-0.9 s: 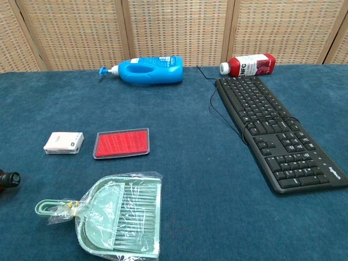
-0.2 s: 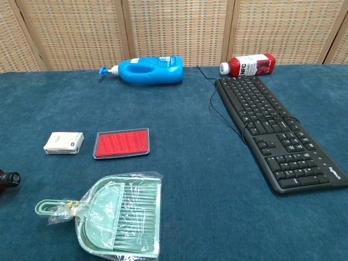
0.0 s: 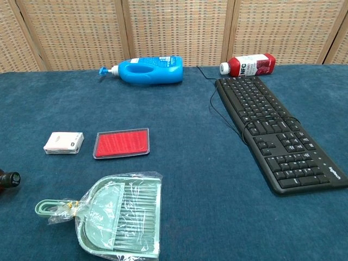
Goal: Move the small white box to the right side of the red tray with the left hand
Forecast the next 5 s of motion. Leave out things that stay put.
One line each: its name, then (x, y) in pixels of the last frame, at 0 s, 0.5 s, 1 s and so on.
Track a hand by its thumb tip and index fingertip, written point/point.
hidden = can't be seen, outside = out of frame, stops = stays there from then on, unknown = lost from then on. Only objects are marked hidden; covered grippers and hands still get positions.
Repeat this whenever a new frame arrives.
small white box: (64, 143) (64, 143) (64, 143) (64, 143) (64, 143) (63, 145) (67, 143) (91, 126) (130, 117) (159, 122) (166, 129)
five-fingered robot hand: outside outside (8, 122)/(27, 72) (29, 135)/(47, 99) (46, 145)/(63, 120) (54, 153)/(67, 131) (63, 152)/(71, 134) (87, 136)/(94, 116) (128, 126)/(132, 107) (156, 131)/(159, 113) (164, 137)/(166, 120)

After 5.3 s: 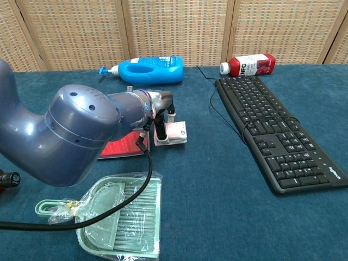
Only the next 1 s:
five-fingered robot hand: (168, 141)/(171, 124) (170, 143)/(177, 114) (172, 125)/(181, 83)

